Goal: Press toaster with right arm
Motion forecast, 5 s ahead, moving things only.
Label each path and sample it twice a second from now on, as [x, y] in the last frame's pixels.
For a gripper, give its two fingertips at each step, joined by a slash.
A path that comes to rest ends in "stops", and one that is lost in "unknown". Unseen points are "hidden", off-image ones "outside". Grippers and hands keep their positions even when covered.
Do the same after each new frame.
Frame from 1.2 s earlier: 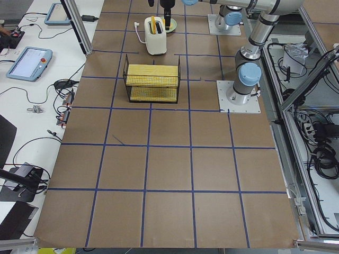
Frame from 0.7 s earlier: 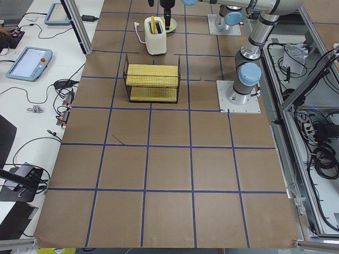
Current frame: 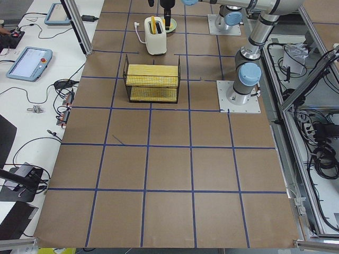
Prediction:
left gripper: outside outside outside outside outside outside [153, 8]/[154, 8] [151, 10]/[153, 10] [150, 12]/[151, 12] [149, 15]/[151, 15] [149, 20]/[151, 20]

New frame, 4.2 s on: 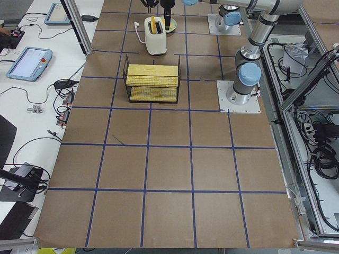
left gripper: [149, 13]/[150, 13] [149, 17]/[151, 17] [150, 22]/[151, 22] [150, 26]/[151, 26] [150, 27]/[151, 27] [150, 28]/[151, 28] outside outside outside outside outside

